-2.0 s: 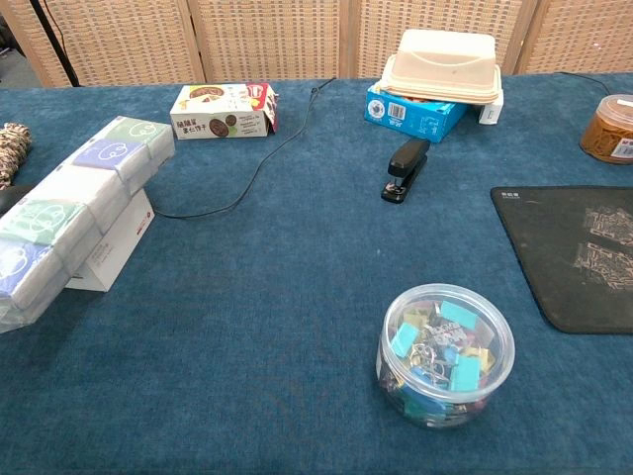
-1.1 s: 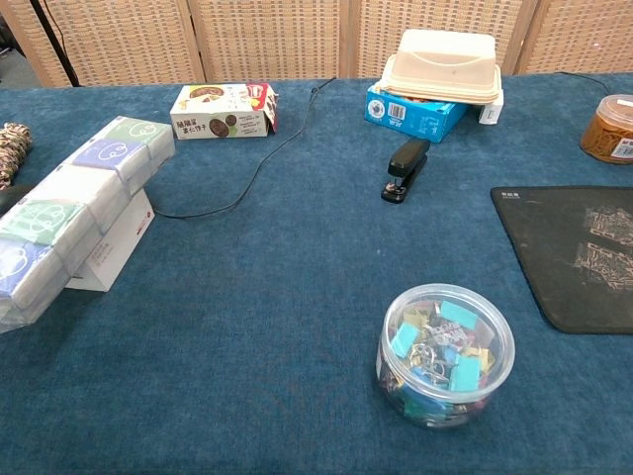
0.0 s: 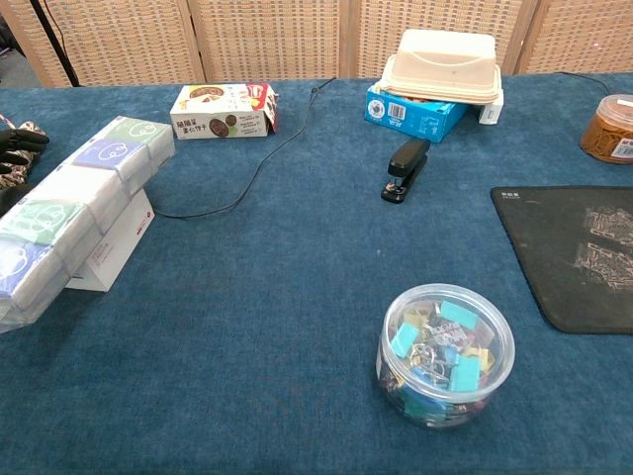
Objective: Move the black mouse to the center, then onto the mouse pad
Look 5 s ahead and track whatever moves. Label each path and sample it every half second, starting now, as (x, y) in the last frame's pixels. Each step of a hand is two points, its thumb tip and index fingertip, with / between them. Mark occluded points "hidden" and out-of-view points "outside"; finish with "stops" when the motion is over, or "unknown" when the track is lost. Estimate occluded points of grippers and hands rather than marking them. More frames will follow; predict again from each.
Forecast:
black wired mouse: (10, 203) (14, 202) (8, 209) (2, 210) (2, 182) (2, 102) (14, 24) (94, 8) (226, 55) (318, 144) (345, 199)
left robot hand: (0, 216)/(47, 141) (4, 218)/(44, 152) (10, 220)/(35, 161) (6, 220)/(31, 176) (4, 194)/(21, 159) (0, 112)/(0, 76) (16, 26)/(11, 7) (104, 12)/(92, 0) (241, 64)/(225, 32) (338, 151)/(318, 113) (364, 208)/(343, 169)

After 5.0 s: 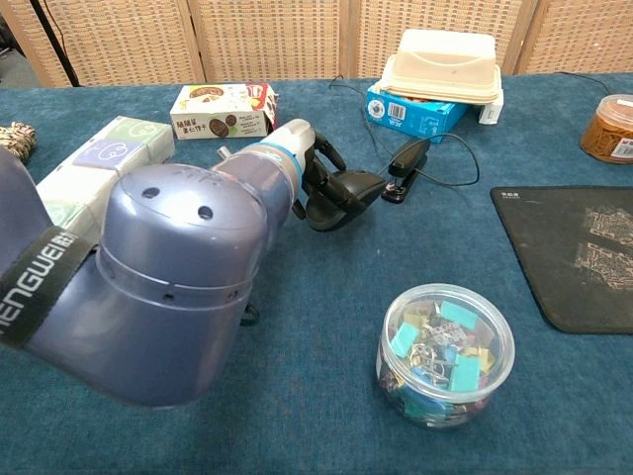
black wired mouse: (345, 199) (378, 226) stops
left robot hand: (364, 208)/(343, 169) (393, 227)/(357, 156) (387, 189)/(345, 105) (279, 84)/(231, 4) outside outside outside outside outside outside outside
right robot hand: outside outside outside outside outside outside (545, 179)/(514, 32) (440, 221)/(328, 99) (409, 246)/(312, 139) (390, 261)/(304, 165) (392, 260)/(319, 192)

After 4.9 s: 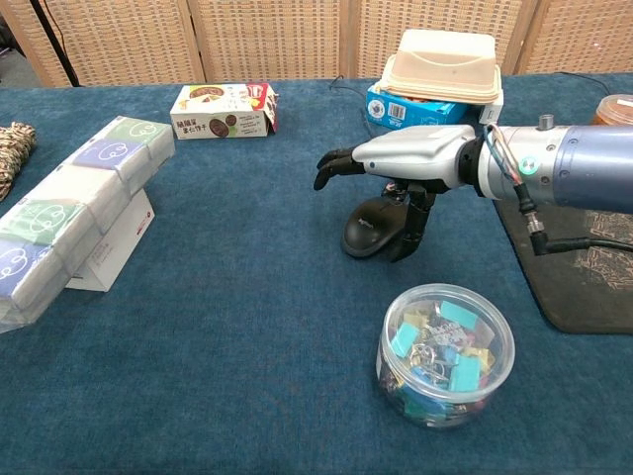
black wired mouse: (378, 226) (378, 226) (380, 224) (391, 213) (443, 168) (535, 132) (594, 159) (582, 196) (547, 210) (534, 212) (535, 213)
right robot hand: (393, 259)/(316, 187) (391, 261)/(330, 210) (391, 259)/(346, 216) (401, 248)/(363, 209) (454, 207)/(409, 167) (549, 169)/(497, 134) (611, 190)/(556, 163) (602, 221)/(547, 197) (570, 230)/(514, 209) (558, 231)/(497, 213) (562, 228)/(477, 208)

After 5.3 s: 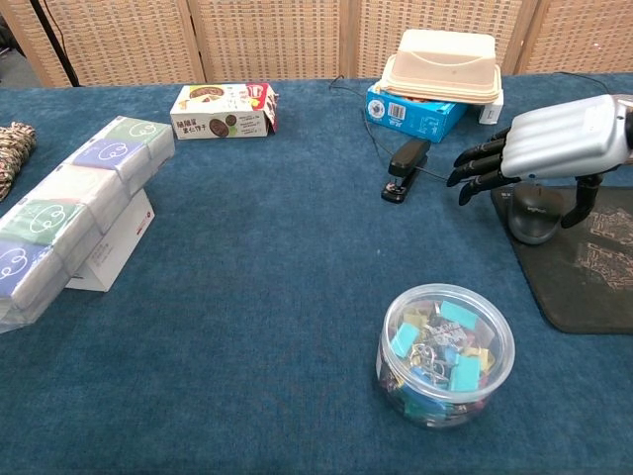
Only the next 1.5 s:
right robot hand: (564, 225)/(461, 203) (574, 209)/(465, 186) (616, 161)/(490, 113) outside

